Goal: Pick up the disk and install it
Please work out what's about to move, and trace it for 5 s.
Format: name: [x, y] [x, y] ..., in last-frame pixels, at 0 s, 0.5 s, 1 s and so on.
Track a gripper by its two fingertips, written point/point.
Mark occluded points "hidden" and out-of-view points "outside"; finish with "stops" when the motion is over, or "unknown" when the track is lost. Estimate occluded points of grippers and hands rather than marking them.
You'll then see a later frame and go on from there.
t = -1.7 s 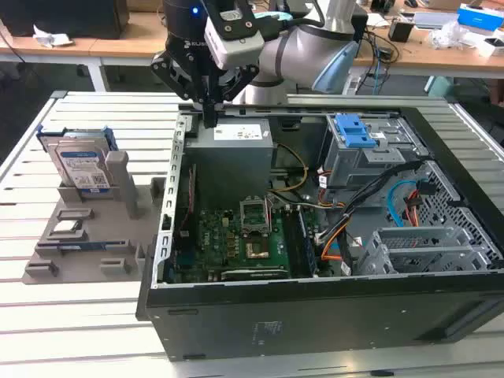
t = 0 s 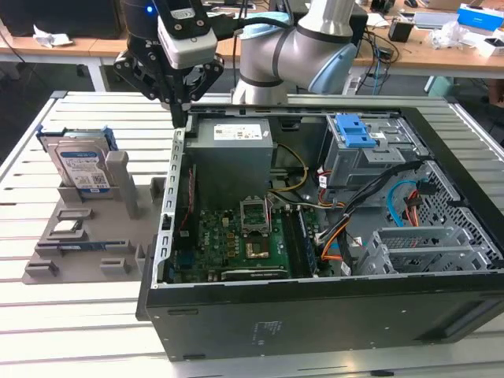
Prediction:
gripper: [184, 125]/[184, 125] [178, 125]/[178, 125] [173, 125]/[173, 125] [168, 125]/[168, 125] [164, 125]/[164, 125] [159, 125]/[159, 125] [154, 125]/[154, 125] [152, 125]/[151, 125] [150, 125]/[149, 125] [147, 125]/[146, 125] [142, 125]/[142, 125]

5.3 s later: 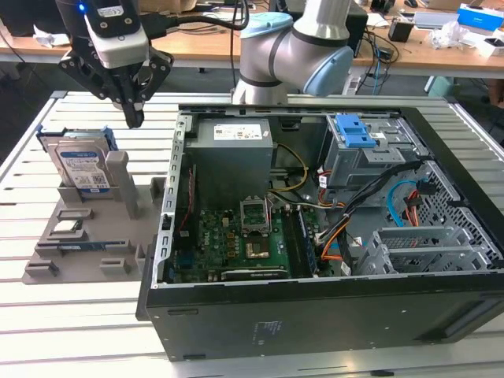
gripper: [140, 125]/[139, 125] [132, 125]/[131, 125] [126, 125]/[126, 125] [122, 125]/[121, 125] [117, 125]/[116, 125] [111, 125]/[111, 125] [104, 125]/[104, 125] [98, 125]/[98, 125] [90, 125]/[90, 125] [84, 125]/[83, 124] [74, 124]/[74, 124]

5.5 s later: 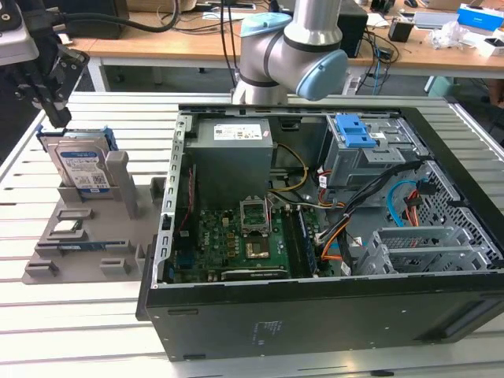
gripper: [65, 124]/[65, 124] [58, 124]/[58, 124] [49, 124]/[49, 124] [39, 124]/[39, 124] [28, 124]/[28, 124] [23, 124]/[22, 124] stops

